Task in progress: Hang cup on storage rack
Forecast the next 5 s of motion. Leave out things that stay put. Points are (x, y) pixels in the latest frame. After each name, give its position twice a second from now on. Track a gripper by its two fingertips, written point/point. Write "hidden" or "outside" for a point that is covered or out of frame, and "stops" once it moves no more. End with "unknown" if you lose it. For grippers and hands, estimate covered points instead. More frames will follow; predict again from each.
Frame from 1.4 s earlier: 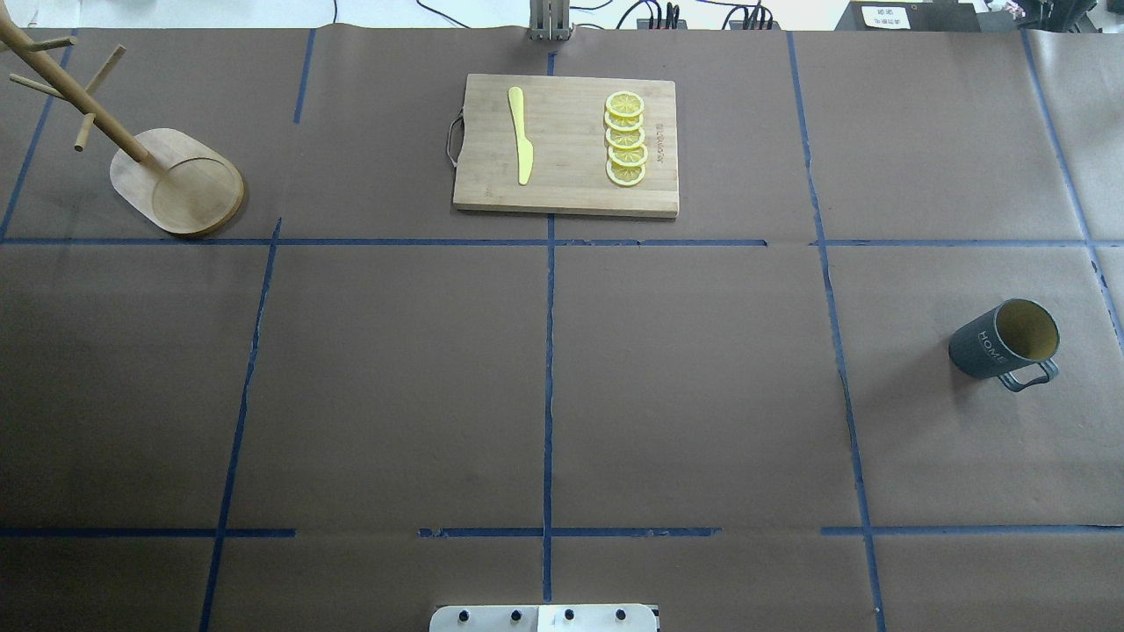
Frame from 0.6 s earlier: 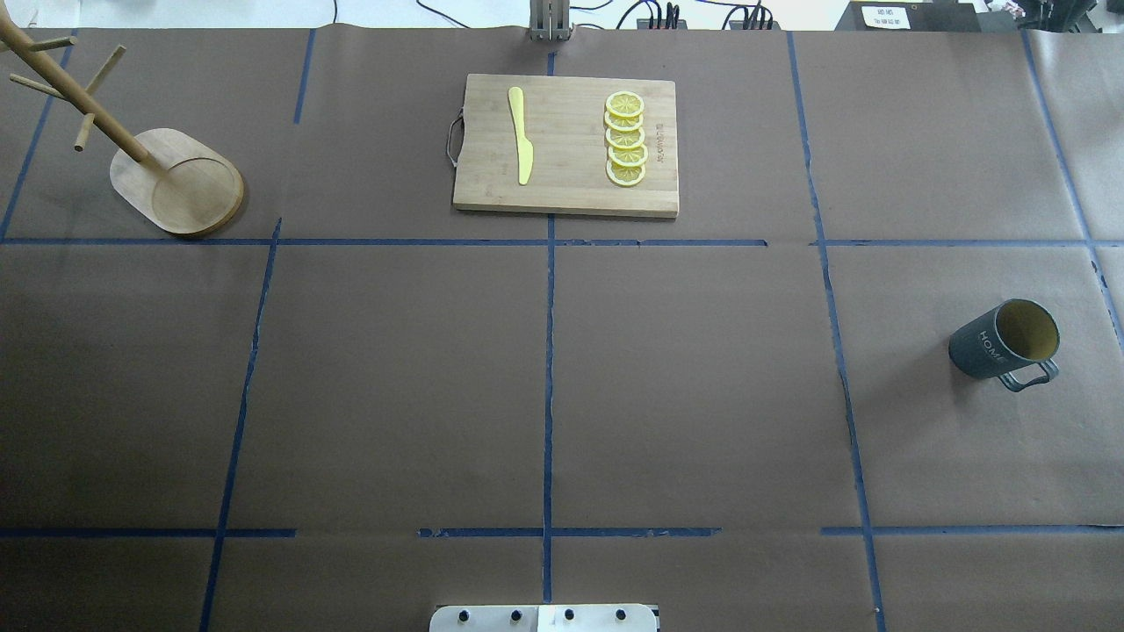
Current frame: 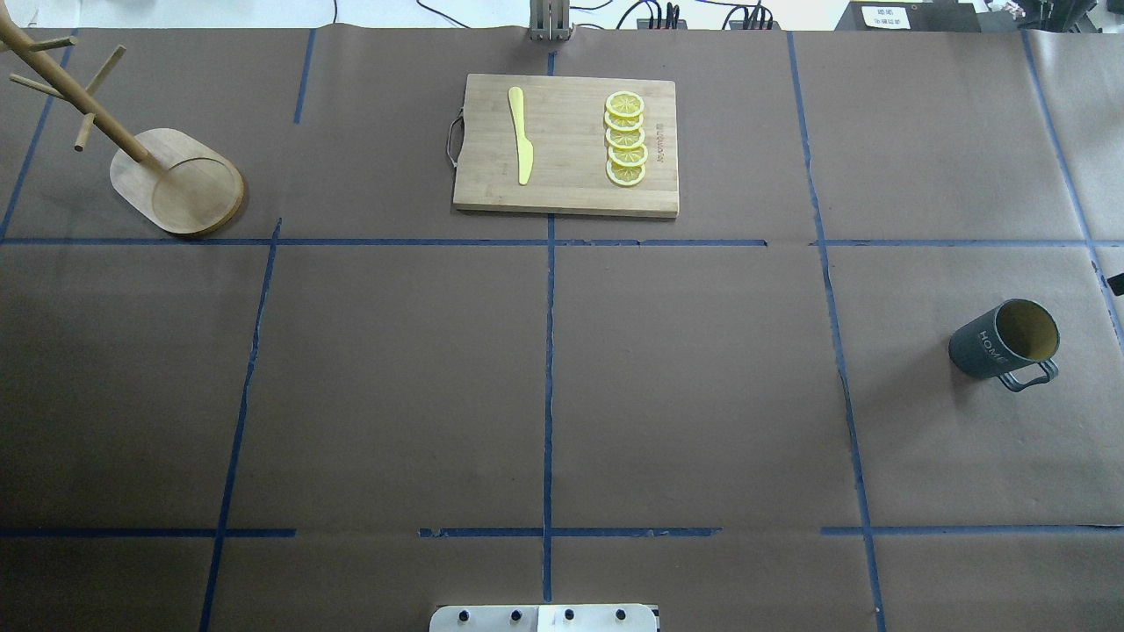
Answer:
dark teal mug: (1003, 342) (1003, 342) (1003, 342) (999, 339) (992, 333) (985, 327) (872, 291) (718, 302) (613, 313) (580, 323) (548, 332)
robot's right gripper: (1066, 298)/(1120, 281) (1029, 318)/(1084, 301) (1005, 346)/(1057, 328) (995, 354)/(1042, 336) (1007, 348)/(1015, 345) (993, 332)/(996, 331) (892, 301)/(895, 302) (739, 323)/(743, 324) (621, 340)/(623, 343) (543, 363)/(545, 366) (524, 365)/(532, 381)

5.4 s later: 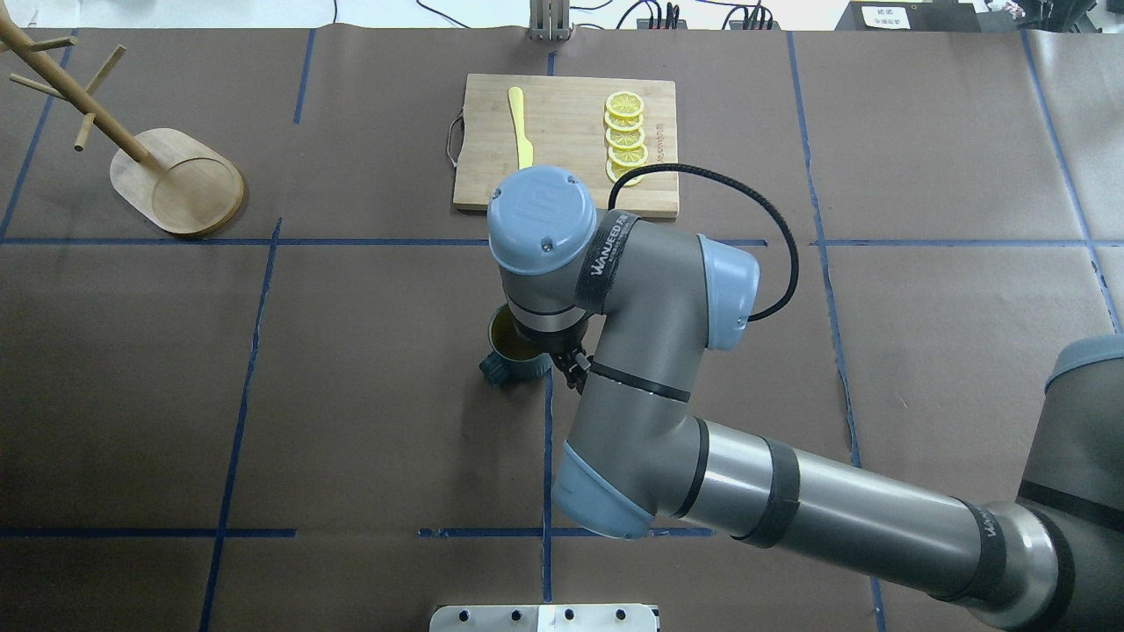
robot's left gripper: outside outside outside outside outside outside outside (89, 225)/(132, 262) (261, 253)/(302, 299) (383, 330)/(425, 381) (453, 377)/(495, 429)
robot's right gripper: (535, 337)/(571, 381) (650, 261)/(716, 295) (892, 209)/(968, 213) (1112, 224)/outside outside outside outside stops

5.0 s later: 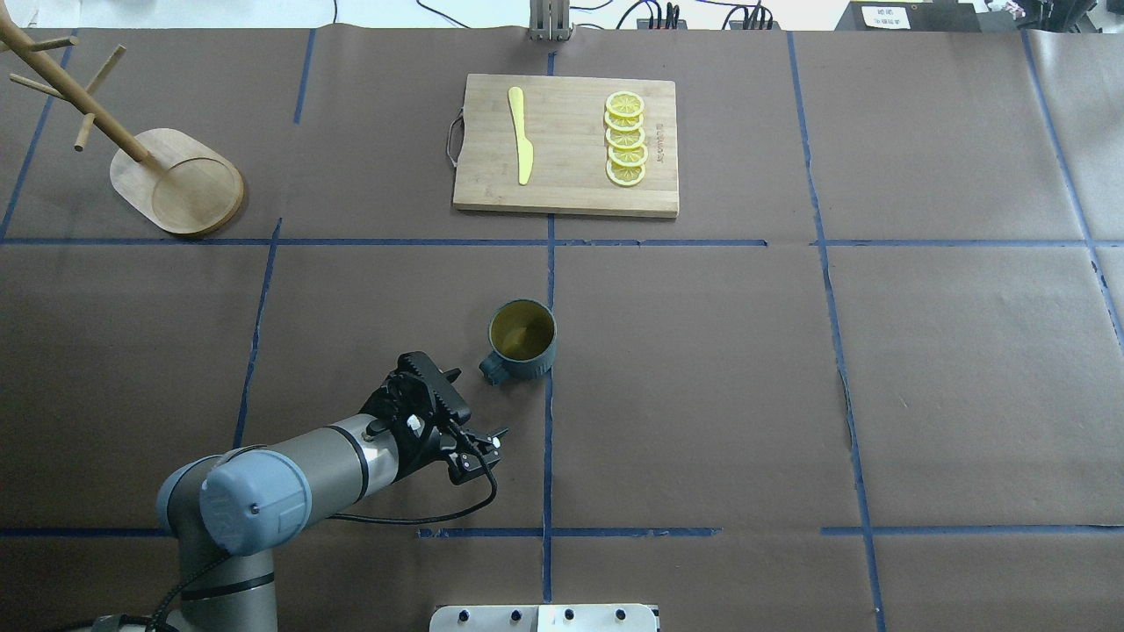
dark teal mug: (520, 341) (520, 341) (520, 341) (520, 341) (520, 338) (521, 327) (518, 301) (498, 256) (441, 169) (381, 89) (295, 67)
robot's left gripper: (453, 377)/(495, 429) (469, 369)/(511, 420) (462, 338)/(507, 387) (470, 336)/(514, 384) (477, 346)/(509, 380) (493, 357)/(504, 367) (505, 349)/(517, 356) (503, 310)/(514, 308) (467, 229)/(475, 219) (390, 109)/(390, 91) (285, 33)/(277, 12)

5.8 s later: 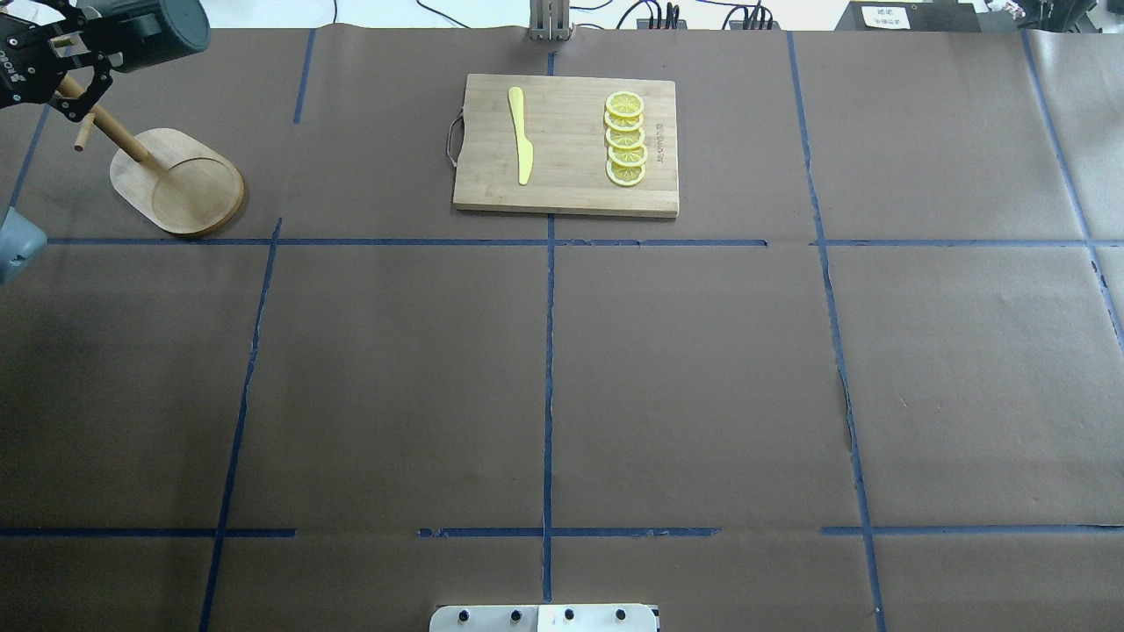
dark teal mug: (151, 30) (110, 35) (88, 37) (71, 66) (75, 68) (86, 60) stops
robot's left gripper: (146, 43)/(137, 23) (111, 55)/(100, 36) (89, 59)/(78, 40) (72, 85)/(61, 67) (72, 92)/(60, 72) (79, 117)/(38, 51) (77, 129)/(31, 50) (57, 188)/(24, 114) (3, 206)/outside outside outside

